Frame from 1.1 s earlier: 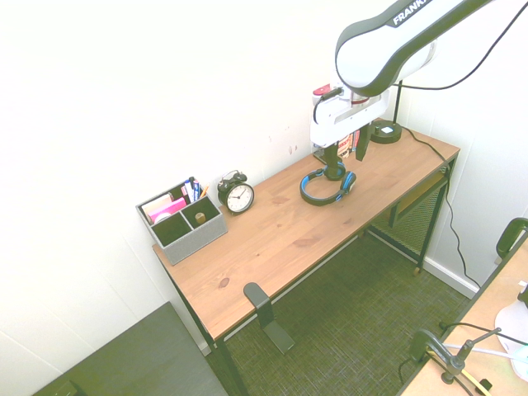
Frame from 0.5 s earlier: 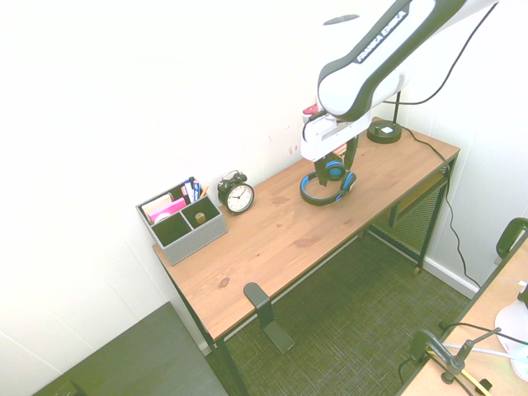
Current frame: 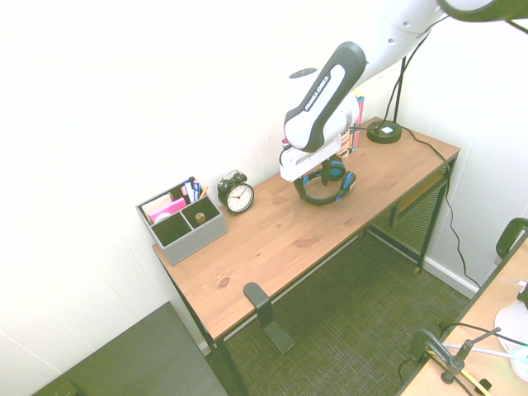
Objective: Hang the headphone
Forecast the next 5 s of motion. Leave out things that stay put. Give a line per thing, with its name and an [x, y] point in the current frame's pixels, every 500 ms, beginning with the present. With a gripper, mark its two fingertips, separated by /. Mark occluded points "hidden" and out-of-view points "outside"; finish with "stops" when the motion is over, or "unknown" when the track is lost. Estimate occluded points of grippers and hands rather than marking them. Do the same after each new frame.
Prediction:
black and blue headphones: [328, 183] [328, 183] [327, 180] [327, 177] [327, 174] [319, 228] [311, 282] [307, 318] [310, 339] [313, 348] [295, 350]
robot gripper: [304, 199]/[325, 185] [298, 203]/[317, 191] [299, 197]/[313, 188] [299, 191]/[309, 185] [300, 184]/[305, 181] [287, 242]/[292, 239] [274, 299]/[279, 296] [270, 335]/[275, 331] [275, 356]/[280, 352] [279, 365]/[284, 360] [280, 374]/[288, 353]

